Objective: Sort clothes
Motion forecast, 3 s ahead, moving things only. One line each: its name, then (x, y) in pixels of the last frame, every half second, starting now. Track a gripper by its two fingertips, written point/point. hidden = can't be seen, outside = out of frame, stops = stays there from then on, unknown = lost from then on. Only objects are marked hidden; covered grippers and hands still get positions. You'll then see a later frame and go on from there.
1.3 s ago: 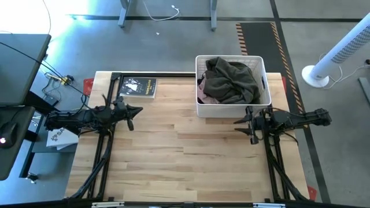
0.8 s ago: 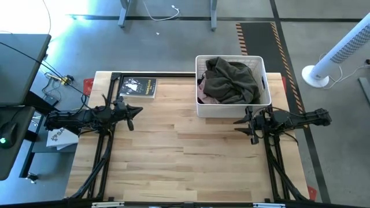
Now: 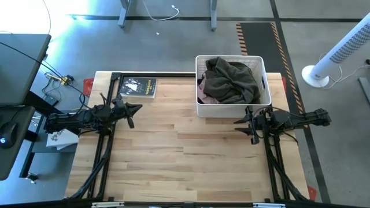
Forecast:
robot's left gripper: (142, 105)/(142, 106) (142, 101)/(142, 102) (142, 99)/(142, 99) (143, 102)/(143, 102) (146, 112)/(146, 112) stops

